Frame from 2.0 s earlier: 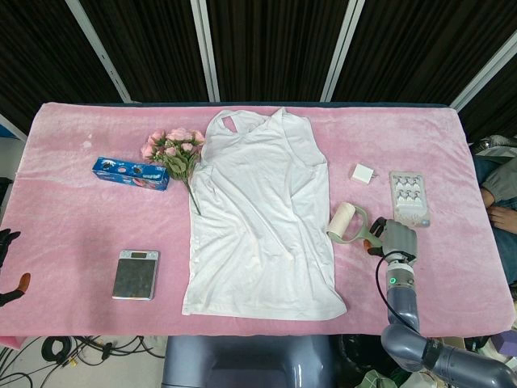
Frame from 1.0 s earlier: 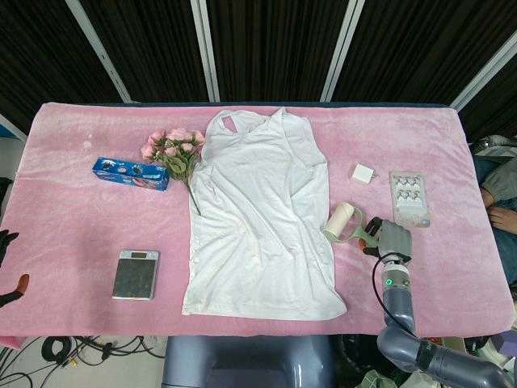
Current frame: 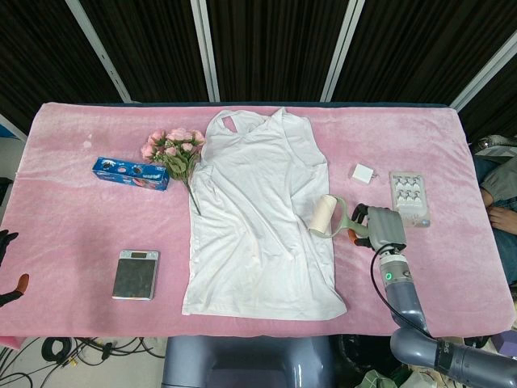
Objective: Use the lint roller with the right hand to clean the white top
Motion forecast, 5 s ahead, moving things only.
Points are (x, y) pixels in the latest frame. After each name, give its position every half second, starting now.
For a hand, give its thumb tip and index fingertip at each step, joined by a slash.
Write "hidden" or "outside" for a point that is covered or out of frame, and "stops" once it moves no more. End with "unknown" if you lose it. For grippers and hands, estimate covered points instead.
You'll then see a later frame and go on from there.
green-handled lint roller: (338, 220) (310, 220) (276, 217) (262, 220) (261, 222) (272, 225) (294, 228) (312, 231) (301, 230) (270, 229) (250, 226)
right robot hand: (351, 230)/(355, 221) (322, 226)/(325, 217) (288, 222)/(289, 212) (273, 225)/(274, 216) (273, 227)/(274, 218) (286, 231)/(288, 221) (309, 235)/(310, 226) (327, 238)/(329, 228) (313, 235)/(314, 226) (282, 234)/(283, 224) (261, 230)/(262, 221)

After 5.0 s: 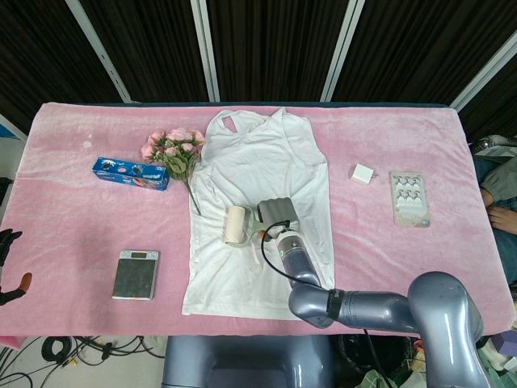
green-handled lint roller: (250, 226) (264, 228) (297, 230) (315, 231) (285, 230) (269, 228) (284, 229) (309, 229) (329, 225) (357, 221) (363, 227)
right robot hand: (261, 230)/(262, 221) (277, 232)/(279, 222) (312, 236)/(313, 226) (330, 238)/(331, 228) (296, 235)/(297, 225) (281, 233)/(282, 223) (299, 235)/(299, 225) (323, 235)/(324, 225) (341, 232)/(343, 222) (370, 229)/(373, 219) (375, 235)/(379, 226)

